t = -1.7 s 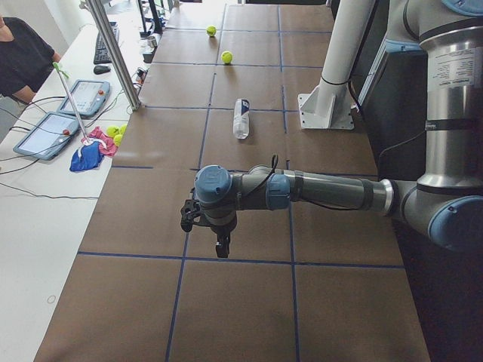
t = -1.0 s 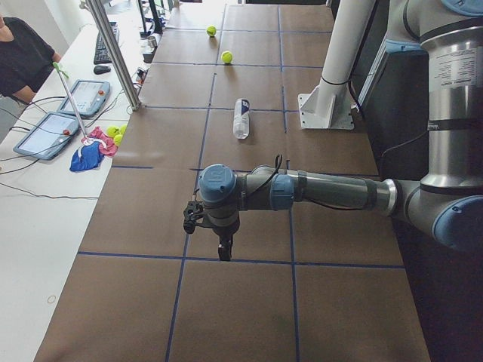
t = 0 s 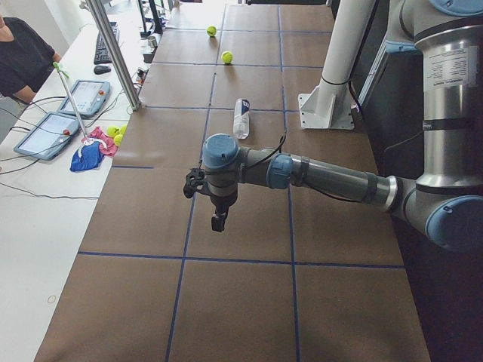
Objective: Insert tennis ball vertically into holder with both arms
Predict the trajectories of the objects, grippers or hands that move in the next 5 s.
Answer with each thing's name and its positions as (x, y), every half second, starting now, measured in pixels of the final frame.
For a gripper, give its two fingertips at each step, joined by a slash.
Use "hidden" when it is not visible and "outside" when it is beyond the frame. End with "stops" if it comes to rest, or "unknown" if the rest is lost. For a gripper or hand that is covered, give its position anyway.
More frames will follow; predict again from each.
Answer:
robot's left gripper: (221, 229)/(230, 205) (215, 187)/(231, 170) (218, 145)/(235, 132) (227, 120)/(245, 112) (233, 107)/(251, 102) (233, 104)/(251, 102) (234, 102)/(251, 102) (235, 98)/(252, 102) (236, 99)/(253, 103) (236, 102)/(252, 105) (234, 104)/(250, 107)

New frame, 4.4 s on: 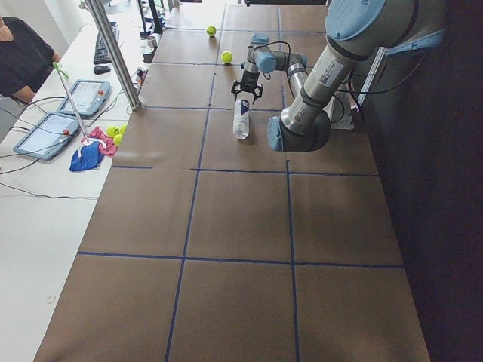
clear tennis ball can: (241, 118) (241, 118) (241, 118) (241, 118) (238, 109) (234, 98) (232, 88) (233, 78) (234, 76) (233, 82) (232, 87)
robot's left gripper: (236, 101)/(252, 104) (234, 104)/(250, 107) (234, 108)/(250, 110) (233, 110)/(249, 113) (233, 112)/(246, 115) (229, 96)/(241, 99) (223, 71)/(235, 72) (223, 61)/(235, 57) (223, 69)/(234, 63) (222, 76)/(233, 70) (222, 80)/(233, 73)
robot's right gripper: (249, 6)/(246, 1) (249, 6)/(246, 1) (249, 6)/(246, 1) (249, 6)/(246, 1) (249, 6)/(246, 1) (249, 6)/(246, 1) (248, 5)/(245, 1) (244, 5)/(240, 1) (234, 5)/(229, 1) (223, 17)/(220, 11) (226, 33)/(223, 27)

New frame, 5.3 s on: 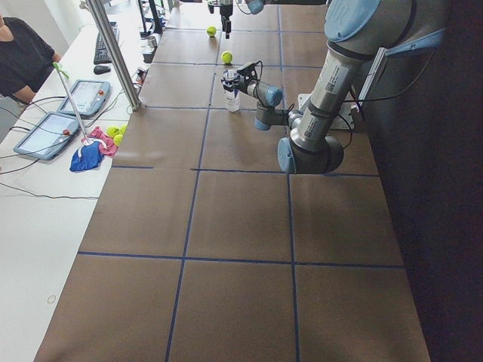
yellow tennis ball: (226, 57) (226, 57) (227, 57) (227, 57) (225, 56) (225, 57) (227, 60) (230, 63) (232, 79) (234, 97) (235, 106)
robot's right gripper: (228, 38)/(225, 32) (230, 49)/(226, 41) (230, 56)/(226, 48) (231, 61)/(227, 53) (228, 62)/(225, 56) (223, 59)/(221, 55) (226, 60)/(226, 58) (231, 67)/(230, 64) (232, 68)/(231, 65) (228, 64)/(227, 60) (218, 49)/(216, 41)

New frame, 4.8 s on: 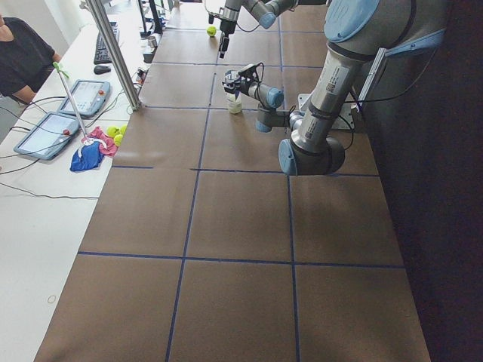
yellow tennis ball: (211, 31) (211, 31) (211, 31) (211, 31) (211, 31) (211, 31) (210, 30) (212, 26) (217, 21) (222, 33) (227, 49)
robot's right gripper: (221, 57)/(220, 50) (215, 40)/(213, 31) (212, 25)/(211, 15) (212, 27)/(212, 18) (213, 33)/(212, 25) (213, 34)/(212, 25) (211, 34)/(210, 27) (206, 29)/(206, 22) (214, 22)/(215, 16) (230, 40)/(232, 36) (231, 58)/(234, 56)

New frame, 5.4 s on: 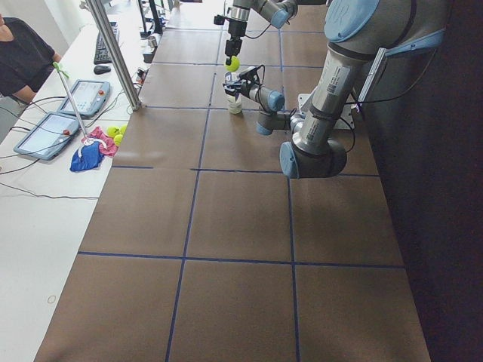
yellow tennis ball: (232, 63) (232, 64) (232, 73) (233, 86) (234, 95) stops
robot's left gripper: (224, 84)/(236, 77) (224, 84)/(236, 77) (224, 84)/(237, 77) (224, 82)/(237, 74) (226, 70)/(239, 62) (222, 64)/(236, 55) (204, 83)/(218, 72) (185, 113)/(196, 99) (171, 140)/(182, 125) (172, 181)/(182, 165) (176, 226)/(187, 207)
robot's right gripper: (227, 65)/(232, 63) (227, 66)/(232, 64) (226, 65)/(234, 63) (225, 62)/(232, 60) (220, 39)/(227, 37) (219, 29)/(223, 26) (216, 26)/(218, 22) (214, 23)/(216, 18) (213, 19)/(215, 13) (216, 17)/(217, 11) (219, 10)/(220, 4)

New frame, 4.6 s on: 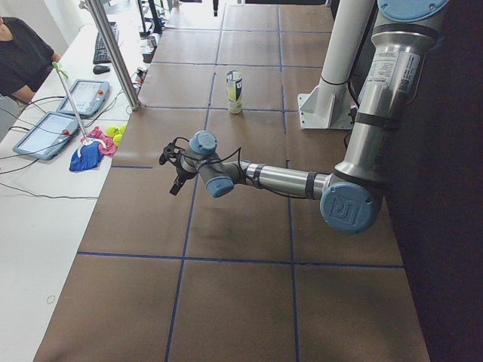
robot's left gripper: (173, 191)/(183, 174) (176, 230)/(187, 210) (182, 249)/(191, 224) (206, 251)/(211, 224) (226, 245)/(228, 218) (233, 253)/(234, 225) (241, 262)/(241, 234) (244, 264)/(243, 236) (243, 263)/(242, 235) stops
robot's right gripper: (217, 16)/(217, 10) (220, 10)/(220, 4) (224, 7)/(223, 1) (230, 6)/(230, 0) (240, 5)/outside (244, 4)/outside (245, 6)/(244, 1) (244, 5)/(242, 0) (243, 4)/outside outside outside

